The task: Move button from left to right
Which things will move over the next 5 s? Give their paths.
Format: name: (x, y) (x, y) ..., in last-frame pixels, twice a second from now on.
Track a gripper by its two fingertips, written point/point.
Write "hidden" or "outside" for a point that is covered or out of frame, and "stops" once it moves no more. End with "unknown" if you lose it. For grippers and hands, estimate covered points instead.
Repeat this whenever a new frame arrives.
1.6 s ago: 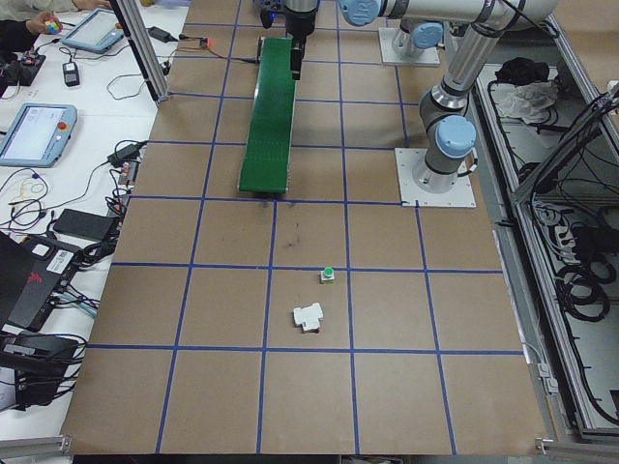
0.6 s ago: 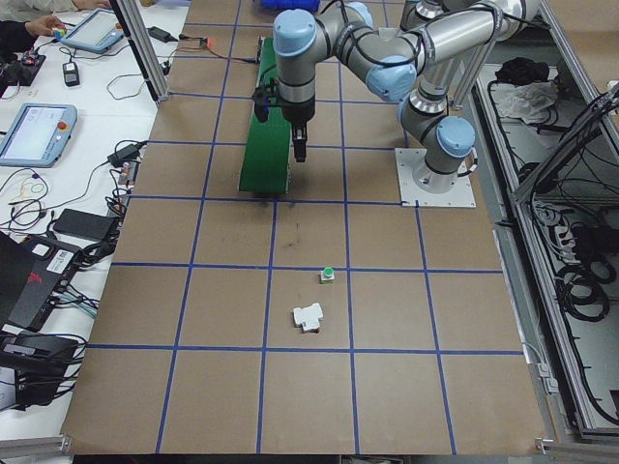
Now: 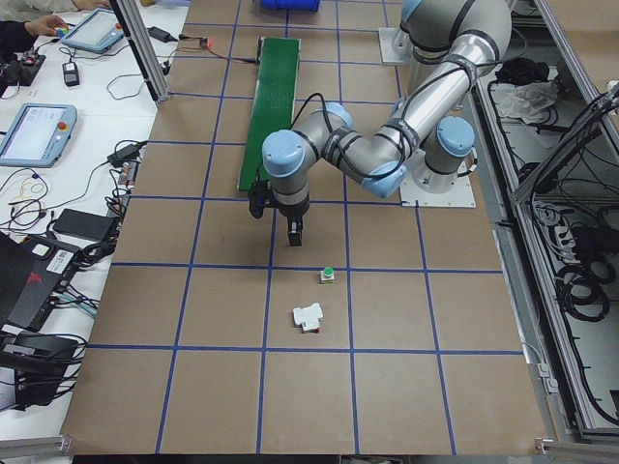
green push button: (327, 276) (327, 276) (327, 276) (327, 276) (327, 276) (327, 276) (308, 239) (287, 196) (272, 168) (266, 164) (264, 168)
robot gripper: (295, 246)/(295, 234) (306, 265)/(305, 253) (316, 285)/(316, 273) (323, 292)/(322, 280) (326, 289)/(325, 278) (327, 289)/(326, 277) (308, 250)/(308, 240) (287, 204)/(287, 196) (271, 175)/(272, 168) (265, 170)/(266, 163) (263, 174)/(264, 167)

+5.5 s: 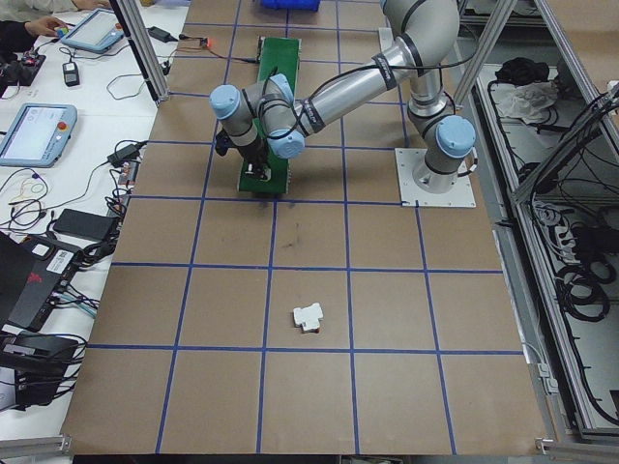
green push button: (263, 172) (266, 156) (268, 141) hidden hidden hidden hidden hidden hidden hidden hidden
robot gripper: (262, 179)/(263, 171) (264, 157)/(265, 149) (265, 136)/(266, 128) (270, 129)/(270, 121) (273, 125)/(273, 117) (273, 127)/(273, 118) (274, 125)/(274, 117) (275, 122)/(275, 113) (276, 118)/(276, 109) stops

